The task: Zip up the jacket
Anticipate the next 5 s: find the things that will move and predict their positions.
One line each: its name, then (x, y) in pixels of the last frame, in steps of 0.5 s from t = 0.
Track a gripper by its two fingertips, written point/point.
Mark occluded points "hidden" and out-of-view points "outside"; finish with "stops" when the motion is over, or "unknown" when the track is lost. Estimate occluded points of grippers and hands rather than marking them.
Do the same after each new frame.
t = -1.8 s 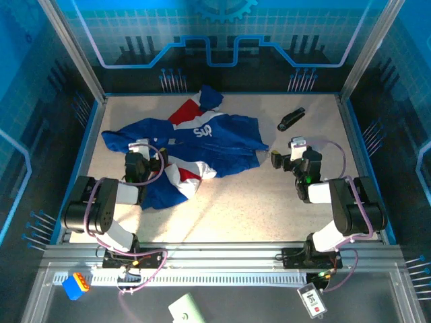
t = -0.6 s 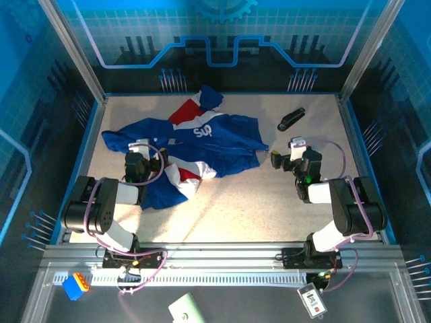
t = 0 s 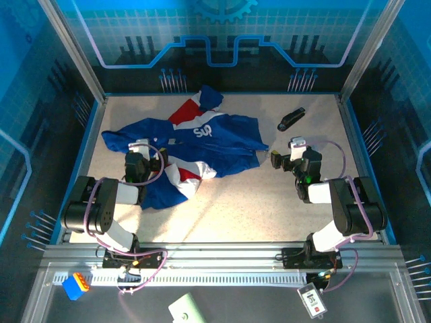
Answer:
blue, red and white jacket: (189, 149) (189, 149) (189, 149) (190, 155) (192, 161) (192, 161) (192, 161) (187, 159) stops
robot's left gripper: (139, 150)/(162, 149) (132, 145)/(156, 143) (157, 161)/(173, 158) (183, 177)/(197, 173) (164, 163)/(177, 155) (170, 145)/(185, 141) (228, 185)/(235, 186) (204, 190)/(211, 190) (201, 188)/(207, 188) stops
robot's right gripper: (275, 151)/(297, 147) (270, 145)/(292, 137) (236, 130)/(251, 123) (232, 146)/(237, 145) (221, 186)/(227, 185) (222, 141)/(233, 139) (232, 140)/(245, 138) (258, 131)/(271, 131) (257, 118)/(265, 118) (228, 138)/(232, 137) (262, 123)/(267, 123)

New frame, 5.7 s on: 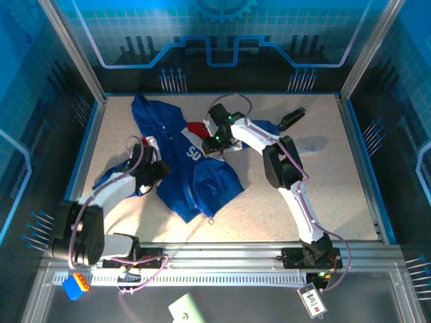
blue, red and white jacket: (185, 157) (192, 154) (199, 150) stops
robot's left gripper: (157, 175)/(166, 170) (170, 153)/(177, 148) (161, 148)/(170, 144) (178, 190)/(186, 187) (181, 202)/(188, 198) (182, 205)/(185, 204) (182, 204)/(185, 203) (181, 201)/(185, 200) (183, 188)/(189, 185) (187, 193)/(194, 189) (191, 195)/(195, 193)
robot's right gripper: (206, 151)/(212, 149) (230, 150)/(236, 150) (227, 138)/(236, 137) (203, 167)/(212, 165) (205, 187)/(211, 185) (197, 182)/(202, 180) (188, 186)/(196, 184) (187, 186)/(197, 184) (192, 180)/(200, 179) (203, 184)/(205, 184) (207, 186)/(207, 186)

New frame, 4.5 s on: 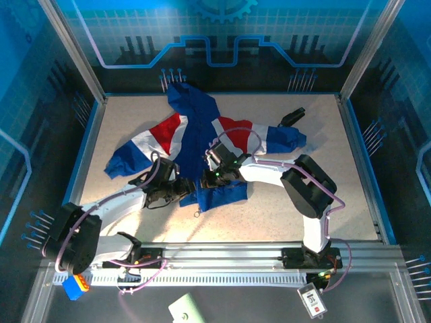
robot's left gripper: (187, 193)/(194, 189) (192, 195)/(195, 193) (194, 181)/(194, 181) (199, 178)/(199, 178) (200, 177)/(200, 177) (193, 179)/(199, 176) (190, 175)/(194, 172) (194, 176)/(196, 173) (195, 176)/(197, 174) (196, 175)/(196, 175) (182, 186)/(182, 186)
robot's right gripper: (203, 184)/(205, 184) (207, 186)/(207, 186) (212, 180)/(216, 180) (206, 166)/(212, 167) (201, 170)/(204, 171) (200, 168)/(200, 168) (199, 167)/(200, 167) (198, 167)/(198, 167) (197, 167)/(198, 167) (197, 167)/(198, 168) (207, 191)/(213, 192)

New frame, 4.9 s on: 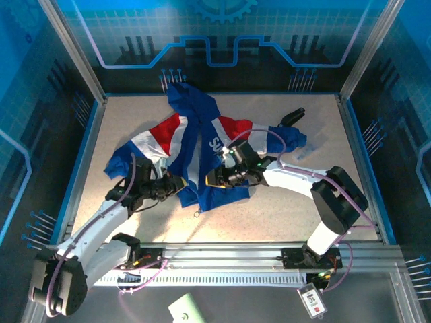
robot's left gripper: (185, 184)/(185, 184) (178, 189)/(178, 189) (178, 189)/(178, 189) (184, 189)/(184, 189) (211, 184)/(211, 184) (214, 185)/(214, 185) (214, 185)/(214, 185) (213, 184)/(213, 184) (201, 170)/(201, 170) stops
robot's right gripper: (207, 183)/(213, 184) (200, 204)/(210, 202) (208, 204)/(209, 204) (223, 179)/(223, 179) (222, 182)/(223, 182) (219, 183)/(223, 183) (219, 186)/(224, 186) (220, 185)/(221, 185) (222, 173)/(222, 172) (213, 171)/(213, 170) (211, 172)/(211, 172)

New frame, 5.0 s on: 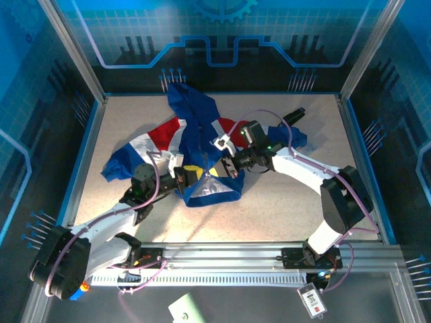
robot's right gripper: (211, 172)/(211, 172) (211, 170)/(212, 169) (211, 170)/(211, 170) (210, 170)/(210, 170) (210, 169)/(210, 169) (209, 168)/(209, 167) (208, 166)/(208, 166) stops

